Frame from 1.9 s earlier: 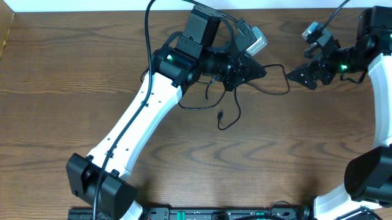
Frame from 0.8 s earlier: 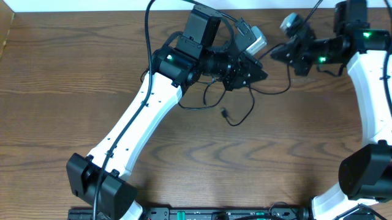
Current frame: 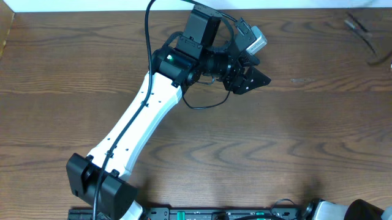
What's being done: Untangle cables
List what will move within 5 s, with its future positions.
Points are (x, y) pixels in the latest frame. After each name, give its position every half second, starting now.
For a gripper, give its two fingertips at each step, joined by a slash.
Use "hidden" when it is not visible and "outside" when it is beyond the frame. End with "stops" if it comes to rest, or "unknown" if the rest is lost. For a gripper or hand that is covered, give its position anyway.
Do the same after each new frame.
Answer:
long black cable: (374, 42) (375, 127) (373, 137) (375, 144) (370, 129) stops
short black cable: (195, 80) (195, 80) (195, 80) (195, 80) (195, 80) (194, 80) (194, 80) (194, 80) (193, 75) (299, 32) (384, 39)
robot's left gripper: (260, 63)/(269, 81) (259, 62)/(269, 81) (258, 62)/(269, 81) (257, 61)/(268, 80) (256, 60)/(267, 79) (194, 48)/(217, 52) (140, 50)/(163, 44) (135, 52)/(165, 44) stops
robot's right gripper: outside outside outside outside outside (363, 23)/(388, 40) (253, 39)/(273, 38) (219, 65)/(232, 62) (227, 61)/(227, 61) outside outside

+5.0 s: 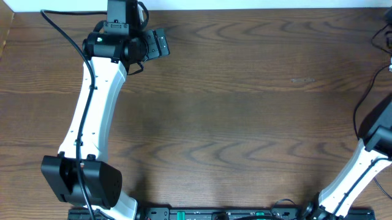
short black cable: (384, 39) (380, 38) (374, 35) (371, 31) stops
robot's right gripper: outside (382, 8)/outside outside (362, 70)/outside (362, 83)/outside (329, 71)/(373, 64) (311, 88)/(352, 86) (300, 114)/(338, 113) (293, 123)/(328, 121) stops

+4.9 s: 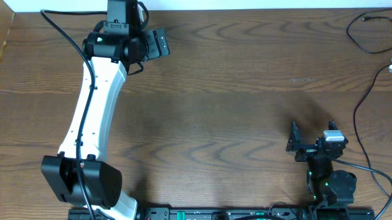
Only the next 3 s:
robot's left gripper: (135, 52)/(165, 44) (135, 54)/(164, 46) (113, 53)/(148, 47) (104, 105)/(137, 101) (107, 124)/(138, 120) stops

